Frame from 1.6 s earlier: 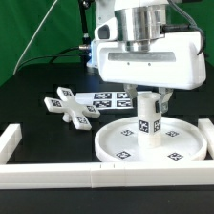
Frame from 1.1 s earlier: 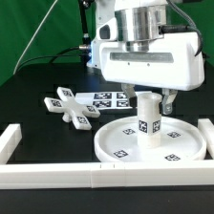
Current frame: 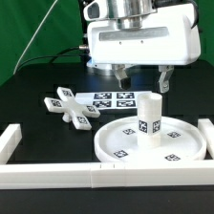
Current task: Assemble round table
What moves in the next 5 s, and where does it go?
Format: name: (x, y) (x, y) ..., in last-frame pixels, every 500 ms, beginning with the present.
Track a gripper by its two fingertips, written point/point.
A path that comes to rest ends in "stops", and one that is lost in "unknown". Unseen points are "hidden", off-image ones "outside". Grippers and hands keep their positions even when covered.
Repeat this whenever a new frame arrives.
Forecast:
gripper: (128, 88)/(159, 91) (120, 76)/(153, 76) (116, 84)/(152, 81) (86, 85)/(122, 81) (87, 86)/(122, 81) (83, 100)/(112, 94) (81, 101)/(108, 95) (89, 101)/(115, 97) (89, 97)/(114, 92) (89, 96)/(115, 90) (85, 103)/(104, 92)

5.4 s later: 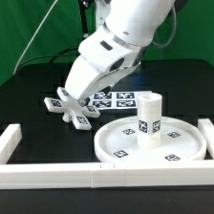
white cross-shaped table base: (72, 108) (72, 108) (72, 108) (72, 108) (72, 108) (72, 108) (72, 108) (72, 108) (72, 108) (76, 101) (81, 93)
gripper: (85, 103)/(103, 92) (87, 104)/(98, 94) (86, 106)/(96, 95) (77, 107)/(87, 95) (82, 111)/(91, 99) (82, 112)/(90, 99) (72, 111)/(81, 99) (69, 112)/(78, 99) (68, 115)/(77, 102) (69, 115)/(76, 104) (73, 104)/(82, 94)

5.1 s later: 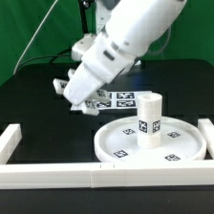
white cross-shaped table base: (82, 92) (84, 72) (83, 69) (98, 62) (113, 61) (127, 62) (143, 68) (148, 79) (151, 82) (147, 91) (147, 93)
white cylindrical table leg: (149, 121) (149, 121) (149, 121) (149, 121) (149, 121) (149, 121) (149, 121) (149, 121) (149, 121) (146, 121) (145, 121)
gripper: (77, 97)/(87, 87) (76, 82)/(88, 72) (80, 73)/(95, 64) (84, 67)/(100, 59) (109, 65)/(132, 57) (108, 66)/(131, 59) (130, 73)/(154, 67) (135, 84)/(158, 78) (138, 88)/(162, 82) (135, 97)/(159, 92) (133, 97)/(158, 92)

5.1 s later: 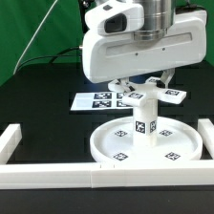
white cross-shaped table base: (147, 93) (146, 92) (147, 93) (151, 93) stops
white cylindrical table leg: (145, 121) (145, 121) (146, 121) (149, 121) stops
white round tabletop: (146, 144) (146, 144) (147, 144) (150, 144) stops
gripper: (133, 97)/(158, 92) (133, 95)/(158, 96) (136, 94)/(156, 98) (147, 94)/(155, 99) (146, 81)/(160, 89) (135, 76)/(166, 79) (131, 80)/(170, 78) (129, 82)/(168, 79) (130, 89)/(169, 86) (132, 93)/(171, 91) (142, 90)/(149, 90)

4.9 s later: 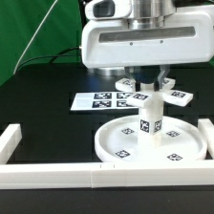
gripper: (141, 91)/(157, 90) (145, 90)/(145, 90) (138, 86)/(150, 85) (129, 87)/(161, 81) (132, 83)/(160, 77) (137, 84)/(160, 79) (138, 87)/(157, 81) (140, 85)/(161, 75) (138, 88)/(160, 78) (139, 94)/(160, 84) (141, 92)/(158, 86)

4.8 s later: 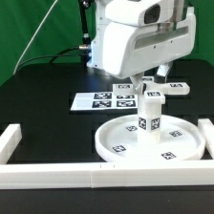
gripper: (141, 93)/(158, 85) (138, 92)/(159, 88) (139, 91)/(165, 91) (139, 91)/(164, 93) (144, 90)/(160, 95) (148, 90)/(153, 95) (146, 82)/(160, 90) (135, 77)/(170, 77) (133, 81)/(172, 79) (121, 87)/(159, 82) (125, 88)/(163, 85)

